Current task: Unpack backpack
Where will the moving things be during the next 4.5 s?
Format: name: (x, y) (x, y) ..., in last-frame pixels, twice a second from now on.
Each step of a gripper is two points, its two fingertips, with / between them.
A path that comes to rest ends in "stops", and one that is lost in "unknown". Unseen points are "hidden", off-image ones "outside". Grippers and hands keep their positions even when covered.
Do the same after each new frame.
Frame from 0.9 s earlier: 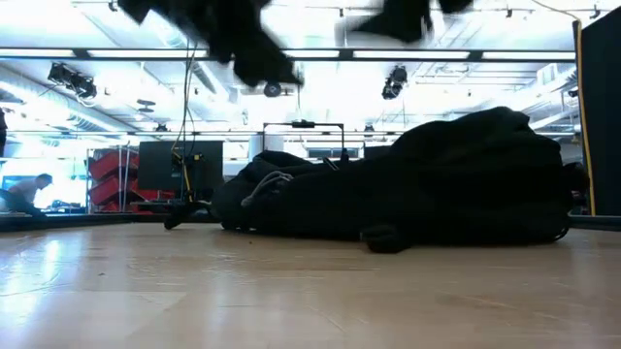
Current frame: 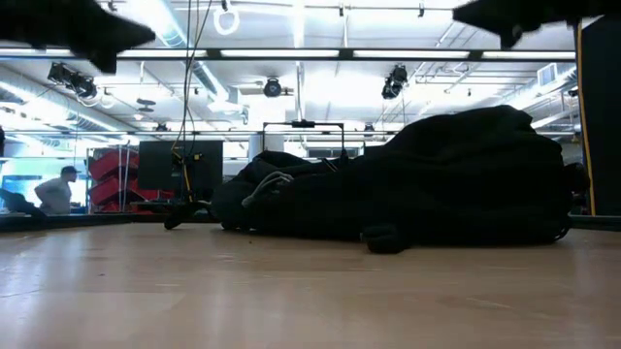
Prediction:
robot's left gripper: (156, 32)/(156, 32) (168, 96)/(168, 96) stops
robot's right gripper: (451, 11)/(451, 11) (474, 75)/(474, 75) (472, 98)/(472, 98) stops

